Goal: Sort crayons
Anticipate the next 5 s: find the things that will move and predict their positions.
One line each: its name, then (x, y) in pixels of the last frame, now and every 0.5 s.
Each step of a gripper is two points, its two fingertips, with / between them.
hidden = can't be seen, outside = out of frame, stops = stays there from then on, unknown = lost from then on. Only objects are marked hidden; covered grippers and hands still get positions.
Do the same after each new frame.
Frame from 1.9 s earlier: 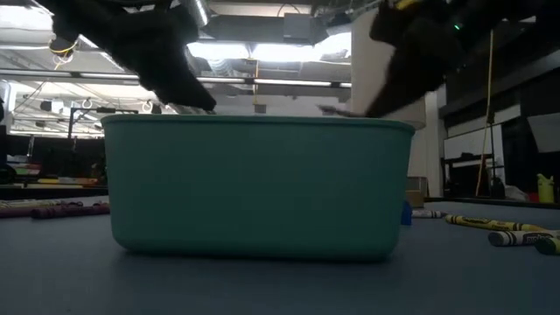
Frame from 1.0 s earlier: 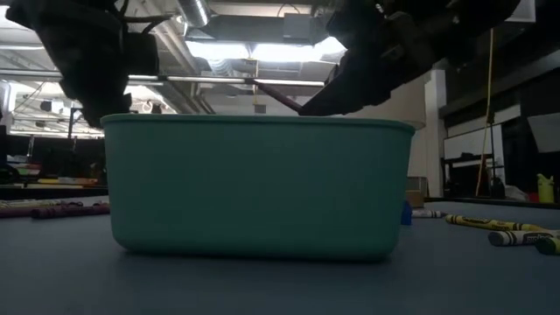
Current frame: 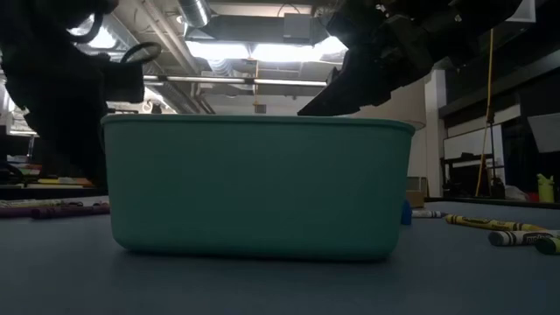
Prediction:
purple crayon: (75, 211) (78, 210) (80, 210) (82, 210) (89, 204) (108, 175) (149, 129) (194, 94) hidden hidden hidden
yellow crayon: hidden hidden hidden hidden (64, 219) (97, 218) (106, 217) stops
robot's left gripper: (109, 189)/(108, 187) (114, 214)/(113, 214) (116, 217)/(115, 219) (119, 217)/(119, 217) (122, 210)/(122, 210) (138, 177)/(138, 177) (195, 115)/(195, 114) (238, 64)/(238, 63) (259, 83)/(259, 82) (267, 115)/(267, 114) (266, 120)/(267, 114)
robot's right gripper: (303, 106)/(299, 110) (303, 106)/(300, 110) (304, 107)/(301, 111) (332, 97)/(327, 102) (385, 95)/(376, 100) (431, 123)/(422, 128) (437, 127)/(428, 131) (438, 127)/(429, 132) (438, 127)/(429, 132) (466, 122)/(452, 131) (519, 130)/(498, 141)

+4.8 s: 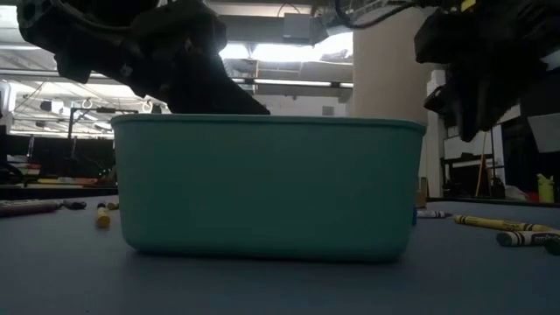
yellow crayon: hidden hidden hidden hidden hidden hidden (530, 102) (499, 31) hidden (337, 30) (349, 31)
robot's left gripper: (266, 118)/(267, 114) (266, 119)/(267, 113) (266, 119)/(267, 113) (266, 119)/(267, 113) (266, 119)/(267, 113) (267, 114)/(268, 108) (266, 99)/(266, 91) (264, 94)/(262, 89) (261, 94)/(257, 89) (244, 112)/(239, 110) (207, 89)/(200, 86)
robot's right gripper: (482, 124)/(467, 134) outside/(548, 150) outside outside outside outside (525, 105)/(520, 105) outside outside (328, 14)/(326, 17) (340, 16)/(337, 21)

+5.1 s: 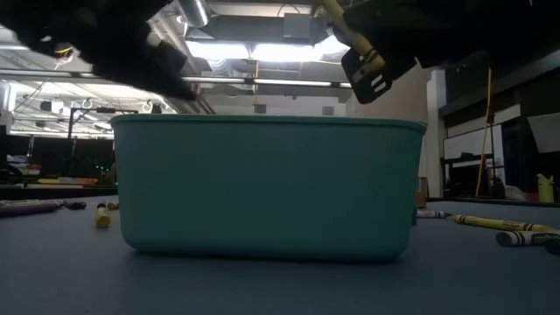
yellow crayon: (103, 218) (103, 218) (103, 218) (104, 218) (106, 217) (105, 216) (100, 202) (126, 132) (184, 45) (229, 32) (256, 75)
robot's left gripper: (195, 97)/(187, 94) (143, 129)/(129, 127) (133, 133)/(116, 132) (116, 188)/(97, 191) (114, 217)/(96, 220) (107, 220)/(101, 220) (107, 215)/(106, 215) (125, 144)/(123, 143) (213, 26)/(211, 25) (274, 13)/(273, 12) (254, 102)/(253, 101)
robot's right gripper: (341, 16)/(336, 22) (339, 16)/(327, 33) (339, 14)/(327, 31) (337, 16)/(325, 32) (338, 18)/(326, 35) (358, 6)/(345, 22) outside (418, 14)/(409, 24) (419, 79)/(414, 81) (417, 88)/(414, 88) (417, 88)/(414, 87)

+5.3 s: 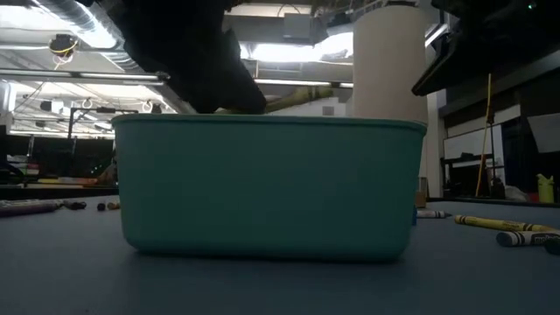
robot's left gripper: (260, 109)/(257, 103) (290, 107)/(288, 98) (327, 96)/(327, 92) (316, 91)/(317, 88) (310, 100)/(312, 97) (310, 99)/(312, 97) (310, 99)/(312, 97) (310, 98)/(312, 96) (261, 86)/(261, 83) (198, 130)/(200, 126) (171, 160)/(173, 159)
robot's right gripper: (417, 87)/(414, 87) (410, 91)/(408, 91) (398, 117)/(397, 117) (390, 151)/(390, 150) (383, 190)/(384, 188) (388, 206)/(387, 204) (389, 209)/(389, 207) (392, 210)/(392, 210) (386, 203)/(386, 202) (369, 170)/(369, 170) (320, 122)/(320, 122)

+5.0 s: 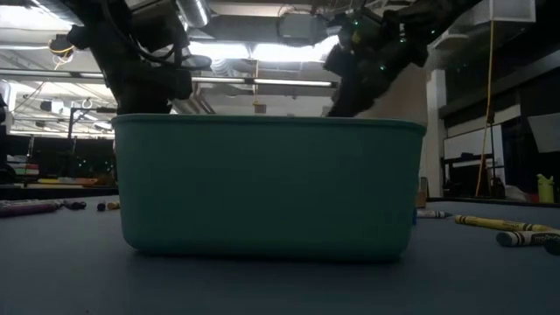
yellow crayon: (115, 206) (115, 206) (115, 206) (115, 206) (115, 206) (115, 206) (115, 206) (115, 206) (113, 204) hidden (219, 61)
robot's left gripper: (171, 160)/(173, 159) (168, 162)/(171, 159) (149, 169)/(154, 167) (136, 175)/(144, 172) (123, 194)/(132, 193) (128, 206)/(136, 206) (127, 208)/(136, 208) (126, 209)/(135, 209) (130, 208)/(132, 208) (154, 173)/(154, 173) (230, 79)/(230, 78)
robot's right gripper: (320, 122)/(320, 122) (281, 123)/(281, 123) (276, 136)/(276, 136) (278, 137)/(276, 137) (278, 136)/(276, 137) (278, 136)/(276, 137) (284, 130)/(281, 131) (329, 104)/(326, 106) (375, 112)/(370, 115) (398, 119)/(391, 123) (401, 120)/(394, 125)

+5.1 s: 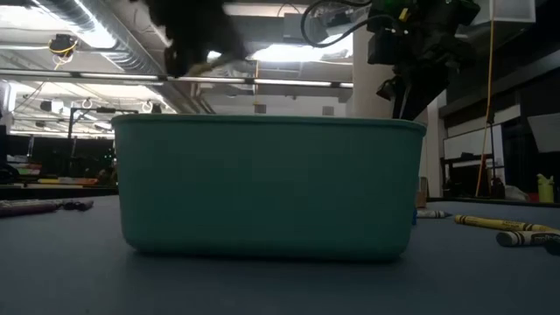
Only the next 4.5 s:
yellow crayon: (219, 61) (249, 72) (270, 105) hidden hidden hidden hidden hidden hidden hidden
robot's left gripper: (245, 54)/(245, 53) (275, 58)/(275, 56) (273, 98)/(272, 91) (273, 102)/(271, 86) (274, 103)/(272, 87) (276, 103)/(274, 88) (276, 103)/(274, 87) (284, 109)/(284, 95) (273, 73)/(272, 56) (233, 44)/(230, 28)
robot's right gripper: (401, 120)/(394, 125) (402, 121)/(394, 125) (407, 120)/(400, 126) (409, 117)/(401, 123) (414, 167)/(403, 168) (431, 198)/(421, 196) (432, 215)/(421, 212) (428, 216)/(422, 215) (424, 212)/(421, 211) (377, 154)/(376, 153)

